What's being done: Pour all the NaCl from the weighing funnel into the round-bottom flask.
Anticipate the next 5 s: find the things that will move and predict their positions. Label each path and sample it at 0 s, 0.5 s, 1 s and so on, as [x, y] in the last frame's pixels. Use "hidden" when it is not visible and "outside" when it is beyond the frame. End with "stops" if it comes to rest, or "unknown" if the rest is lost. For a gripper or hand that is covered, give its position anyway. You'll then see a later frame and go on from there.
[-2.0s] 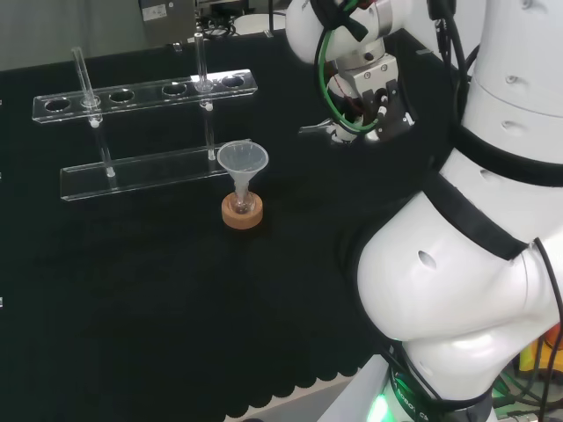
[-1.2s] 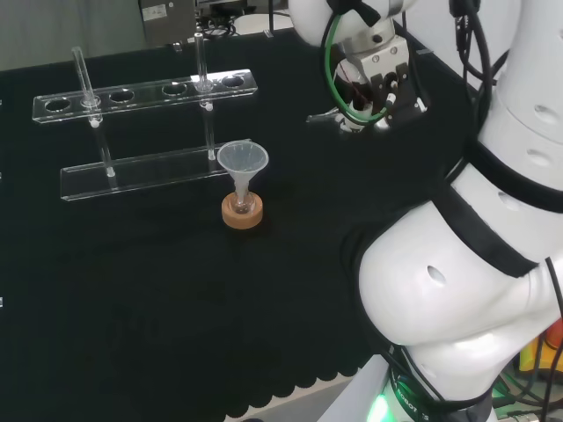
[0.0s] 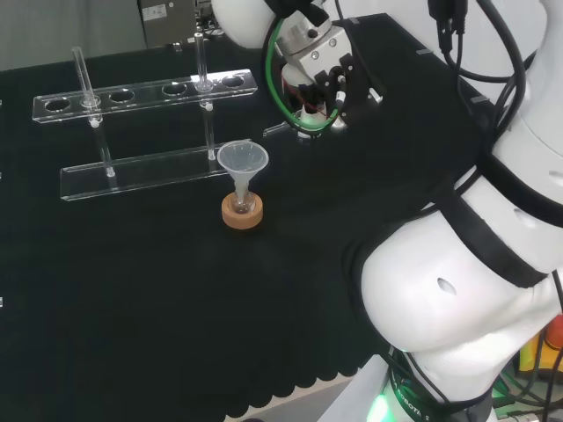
clear glass weighing funnel: [295, 124] [287, 130] [281, 133] [275, 134] [269, 132] [272, 134] [272, 136] [267, 138] stops
robot's hand: [312, 127] [304, 133] [300, 134] [294, 133] [285, 130] [298, 130] [296, 129] [286, 130] [284, 127] stops

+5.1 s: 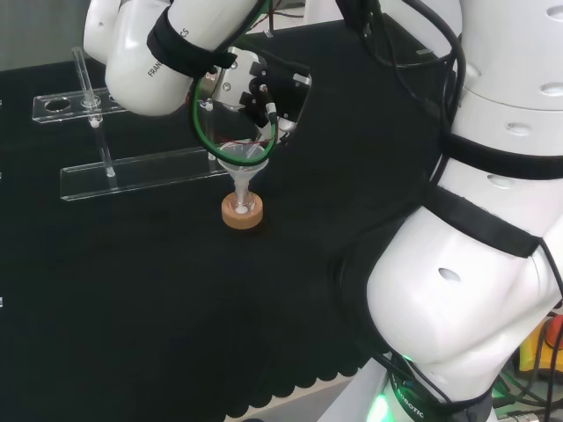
clear glass weighing funnel: [264, 138] [264, 138] [262, 139] [263, 139] [261, 141] [259, 140] [257, 140] [256, 141] stops
robot's hand: [282, 123] [280, 122] [276, 122] [276, 122] [274, 123] [271, 120] [270, 118] [270, 117] [264, 117] stops

